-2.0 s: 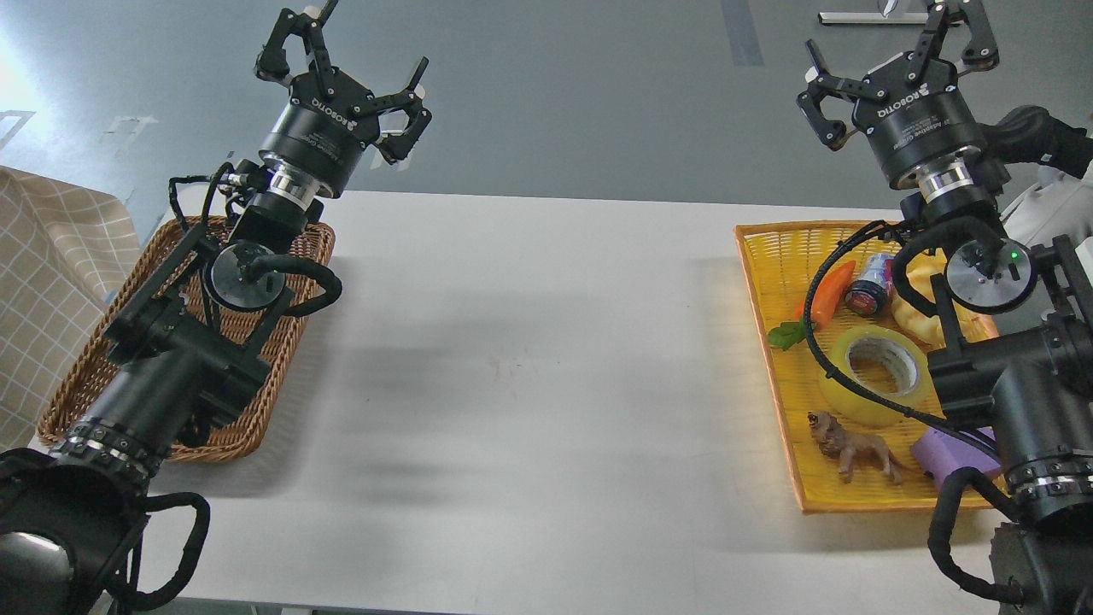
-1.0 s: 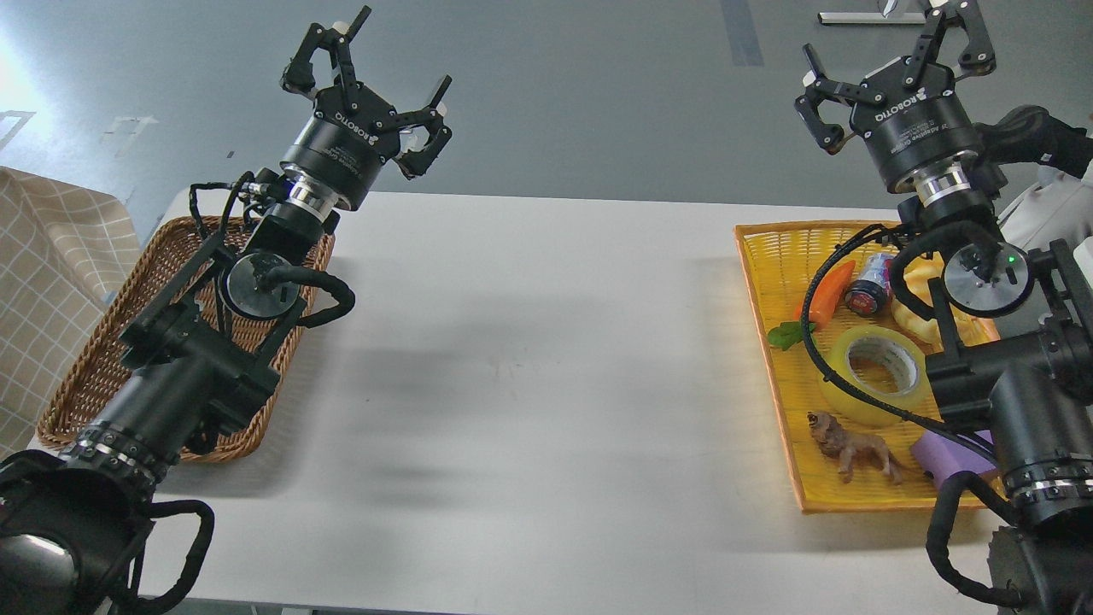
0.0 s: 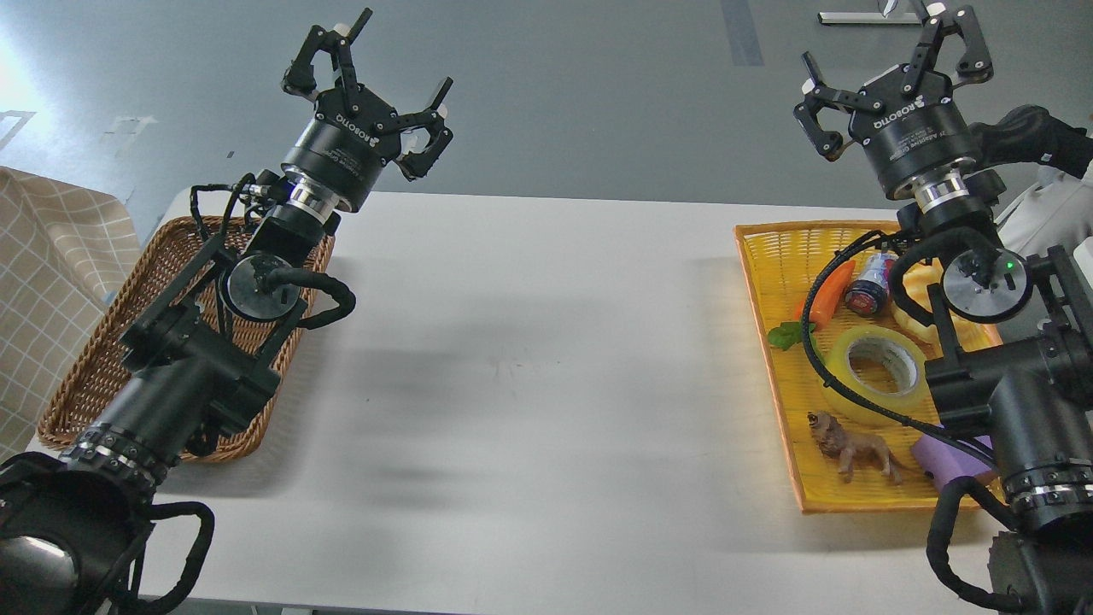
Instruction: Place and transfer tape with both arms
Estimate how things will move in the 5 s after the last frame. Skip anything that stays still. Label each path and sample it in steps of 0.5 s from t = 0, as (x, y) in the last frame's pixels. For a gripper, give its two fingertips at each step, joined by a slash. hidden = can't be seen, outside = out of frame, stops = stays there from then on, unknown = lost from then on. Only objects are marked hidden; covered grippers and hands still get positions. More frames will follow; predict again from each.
yellow tape roll: (876, 374) (876, 374) (876, 374) (876, 374) (876, 374) (876, 374) (876, 374) (875, 375) (874, 376) (873, 374) (865, 343)
robot's right gripper: outside/(815, 50) outside/(802, 52) outside/(796, 52) (842, 38)/(807, 124) (893, 116)/(916, 175) (898, 221)/(948, 258) (881, 293)/(946, 305) (897, 343)/(959, 345) (896, 358)/(940, 360) (902, 369)/(917, 369) (902, 351)/(902, 351)

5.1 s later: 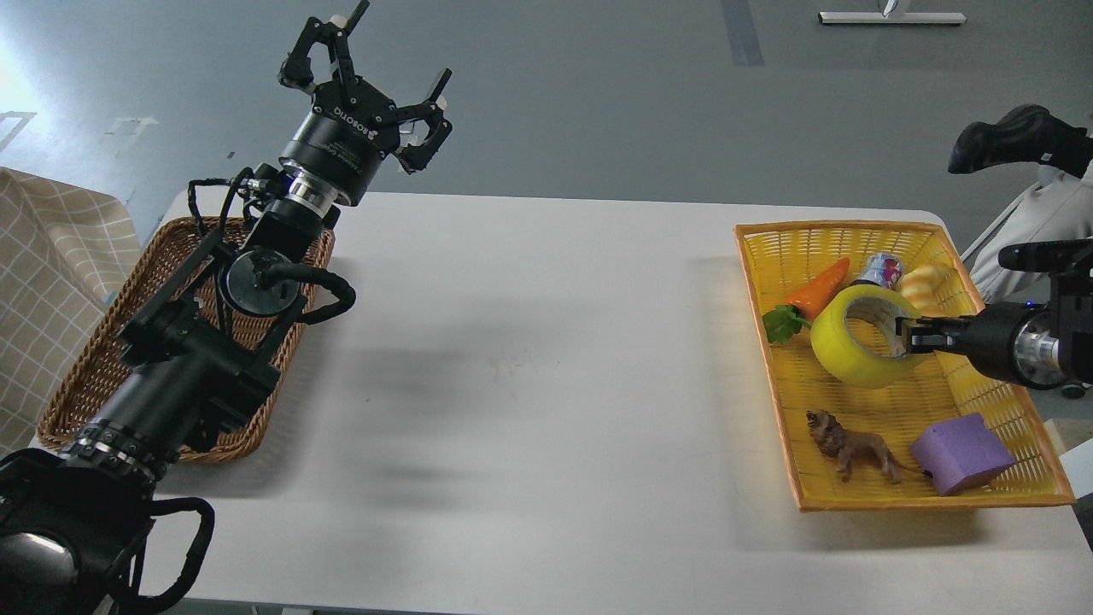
yellow tape roll: (864, 337) (787, 289) (684, 249) (619, 273) (591, 307) (562, 341) (569, 346) stops
robot's right gripper: (905, 336)/(905, 336) (876, 216)/(876, 216) (725, 217)/(725, 217) (610, 278)/(610, 278) (584, 315)/(584, 315) (589, 323)/(589, 323) (592, 328)/(600, 324) (571, 338)/(623, 312) (592, 276)/(651, 258) (690, 136)/(742, 159) outside/(866, 22)

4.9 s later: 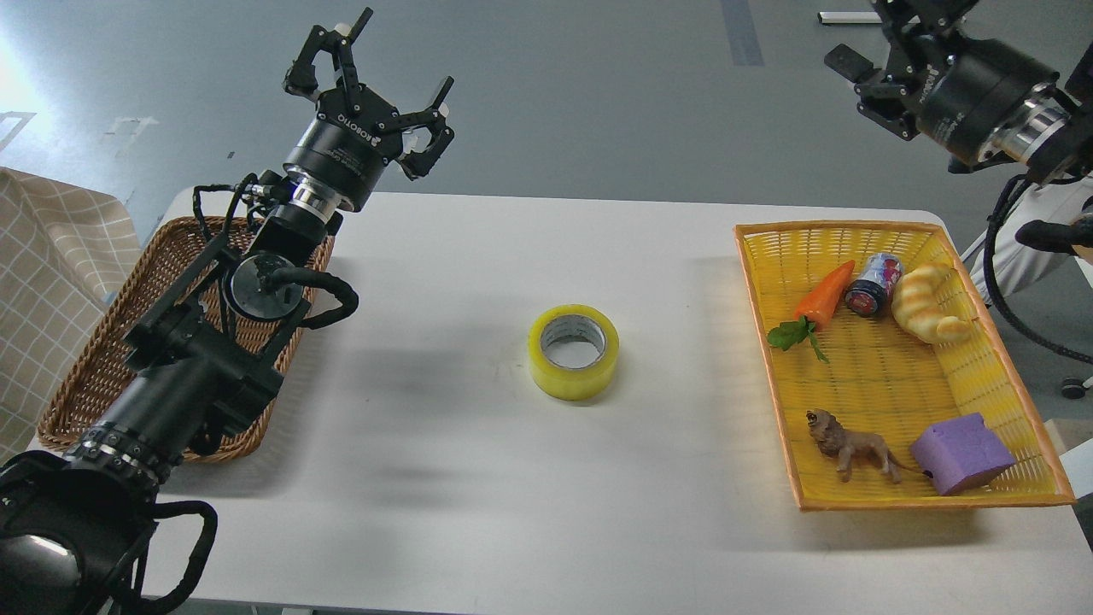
robot's left gripper: (366, 14)/(441, 75) (361, 7)/(437, 69) outside/(437, 55) outside/(414, 53) outside/(452, 39) (521, 85)/(491, 124) (551, 178)/(494, 165) (567, 265)/(510, 234) (569, 295)/(514, 266) (574, 326)/(520, 295) (585, 329)/(531, 298)
robot's right gripper: outside/(844, 41) outside outside/(771, 5) outside/(803, 17) outside/(802, 49) outside/(797, 55) stops

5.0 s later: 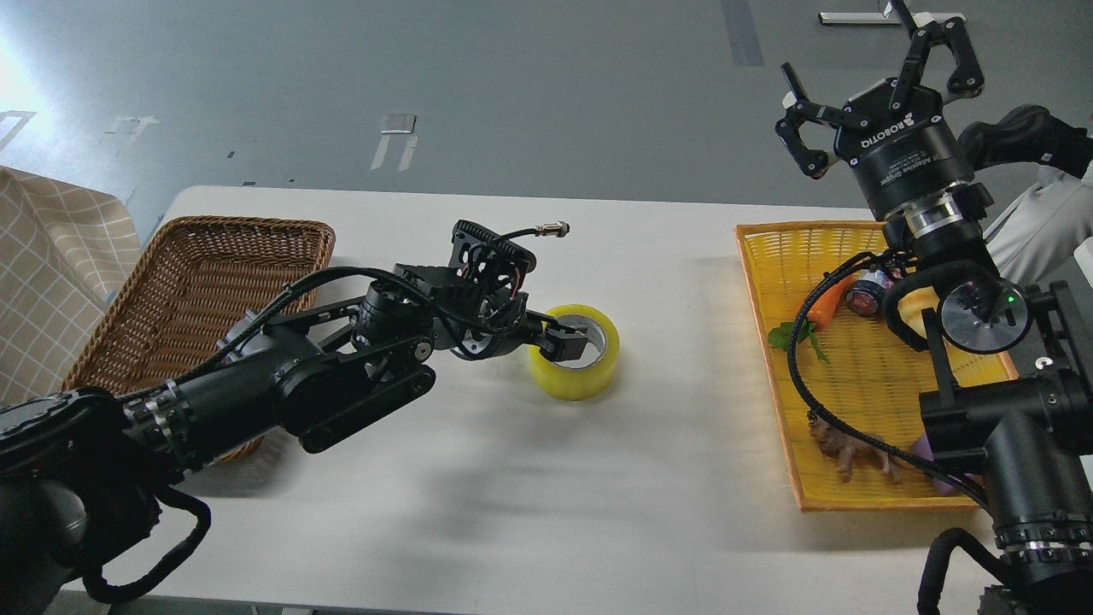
yellow tape roll: (574, 352) (574, 352) (574, 352) (592, 362) (563, 308) (474, 203) (346, 194) (245, 246) (216, 285) (196, 315) (196, 319)
robot's left gripper: (586, 329)/(532, 299) (580, 333)/(527, 304) (569, 332)/(530, 313) (575, 331)/(575, 331) (572, 279)/(572, 279) (461, 162)/(461, 162) (280, 156)/(280, 156) (210, 218)/(210, 218) (177, 262)/(177, 262) (157, 292)/(157, 292) (162, 299)/(155, 299)
robot's right gripper: outside/(795, 61) (895, 3)/(795, 65) (894, 5)/(794, 66) (894, 7)/(794, 68) (894, 10)/(794, 71) (895, 10)/(795, 71) (893, 21)/(795, 80) (891, 34)/(795, 92) (890, 44)/(795, 101) stops

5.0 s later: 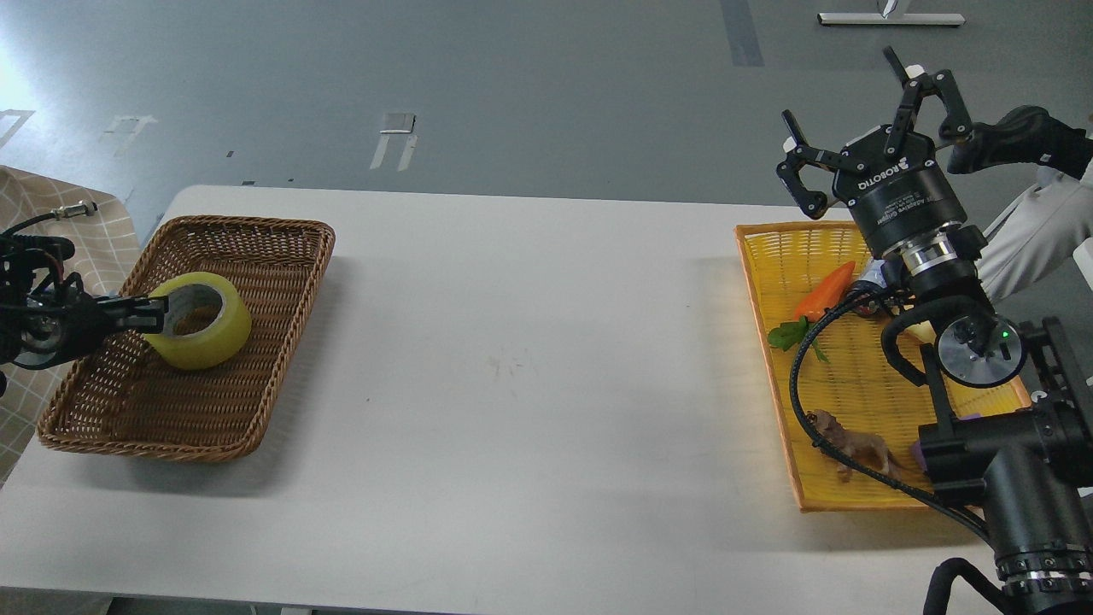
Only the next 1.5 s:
robot's left gripper: (165, 299)/(152, 299) (186, 281)/(135, 276) outside/(212, 38) outside
robot's right gripper: (889, 52)/(795, 108) (892, 51)/(797, 106) (895, 38)/(799, 95) outside/(801, 57)

